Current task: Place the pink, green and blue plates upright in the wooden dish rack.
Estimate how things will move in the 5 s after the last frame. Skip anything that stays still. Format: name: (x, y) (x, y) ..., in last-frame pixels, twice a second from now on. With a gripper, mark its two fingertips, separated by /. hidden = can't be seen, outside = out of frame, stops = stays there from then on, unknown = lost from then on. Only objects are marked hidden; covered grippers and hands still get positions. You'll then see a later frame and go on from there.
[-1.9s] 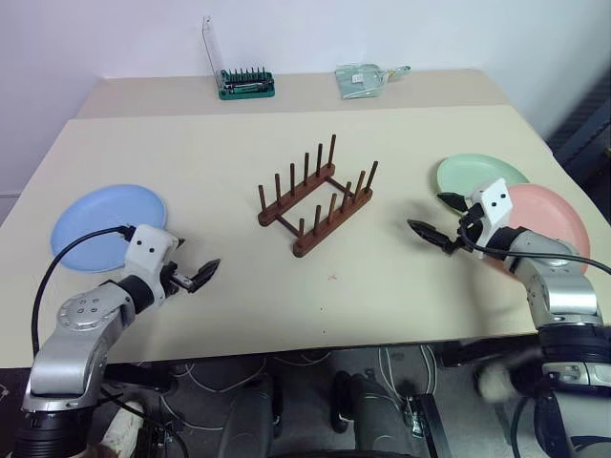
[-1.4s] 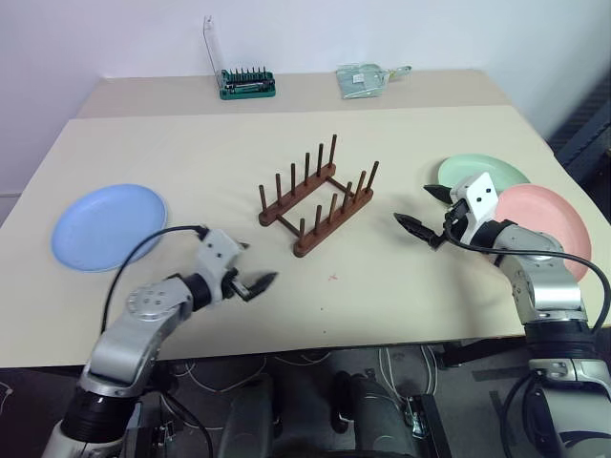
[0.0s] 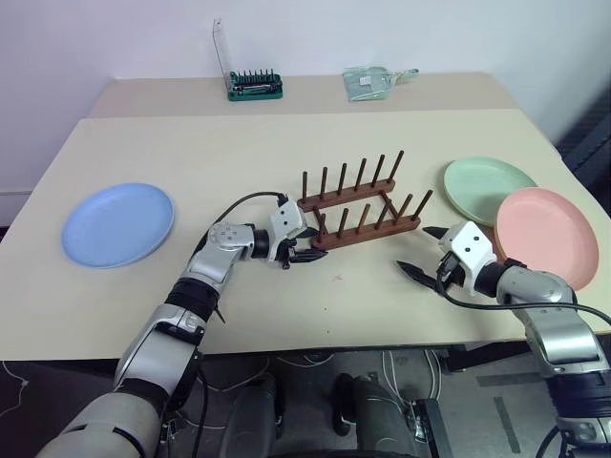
wooden dish rack: (360, 206) (355, 205) (353, 192) (351, 183) (351, 182) (351, 182) (355, 181) (351, 181) stops
pink plate: (546, 239) (541, 236) (539, 238) (538, 227) (540, 180) (543, 133) (466, 79) (423, 93) (415, 90) (410, 105) (406, 125)
left gripper: (319, 232)/(328, 253) (304, 257)/(307, 261) (316, 224)/(321, 229) (308, 220)/(313, 224) (327, 237)/(331, 241) (346, 255)/(349, 259) (351, 258)/(354, 262) (341, 254)/(343, 257) stops
right gripper: (396, 260)/(422, 228) (404, 243)/(407, 239) (389, 225)/(392, 221) (402, 221)/(405, 217) (443, 195)/(447, 192) (484, 170)/(488, 166) (453, 102)/(458, 99) (424, 90)/(428, 87) (421, 84)/(425, 81) (435, 122)/(441, 116) (453, 173)/(461, 163)

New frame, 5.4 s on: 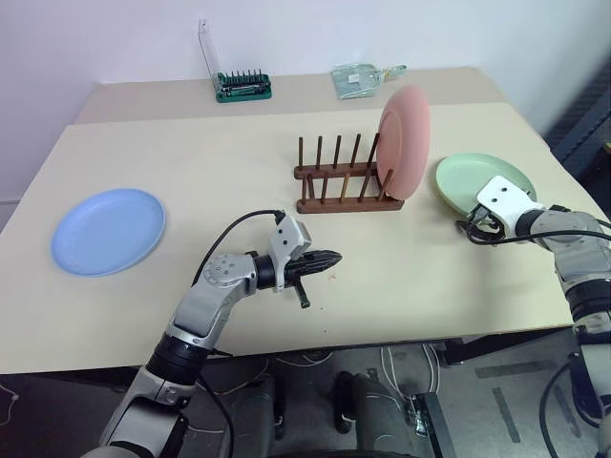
pink plate: (403, 142) (404, 142) (405, 142) (407, 143) (423, 149) (415, 146) (436, 149) (440, 149) (432, 147) (427, 146) (426, 146)
green plate: (486, 187) (532, 108) (448, 54) (370, 113) (365, 140) (351, 140) (371, 141) hidden hidden (363, 141) (363, 142)
blue plate: (108, 232) (109, 232) (110, 231) (112, 230) (112, 230) (97, 237) (116, 223) (145, 211) (224, 135) (271, 90) (268, 68)
left gripper: (341, 254)/(343, 258) (337, 252)/(339, 255) (335, 247)/(336, 250) (333, 248)/(335, 251) (332, 246)/(334, 250) (156, 143)/(198, 142) (101, 251)/(107, 260) (116, 236)/(119, 240) (175, 140)/(178, 144) (178, 70)/(199, 65) (138, 106)/(185, 97)
right gripper: (468, 214)/(476, 201) (498, 142)/(502, 137) (434, 64)/(439, 60) (372, 94)/(377, 91) (371, 74)/(389, 72) (311, 132)/(333, 83) (290, 169)/(303, 126) (292, 173)/(305, 130) (278, 177)/(282, 135) (271, 168)/(268, 141) (260, 99)/(261, 94)

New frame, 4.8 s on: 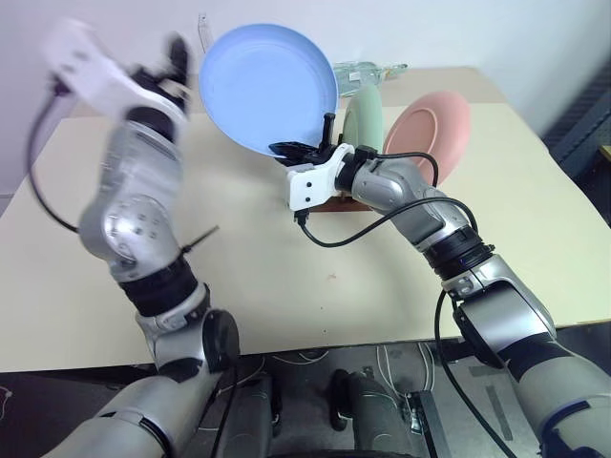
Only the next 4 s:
pink plate: (425, 146) (429, 147) (425, 146) (419, 145) (416, 144) (418, 144) (425, 145) (415, 143) (403, 141)
blue plate: (268, 91) (266, 33) (290, 71) (302, 97) (309, 127) (309, 133) (317, 144) stops
left gripper: (129, 52)/(179, 34) (153, 186)/(194, 190) (206, 199)/(240, 206) (230, 205)/(260, 219) (245, 209)/(273, 226) (249, 208)/(277, 226) (260, 207)/(287, 226) (265, 210)/(291, 229) (240, 209)/(265, 226)
right gripper: (271, 151)/(268, 145) (243, 21)/(250, 18) (276, 50)/(281, 48) (290, 74)/(295, 71) (294, 94)/(306, 87) (313, 55)/(344, 36) (451, 69)/(463, 59) (450, 150)/(453, 146) (481, 158)/(485, 154)

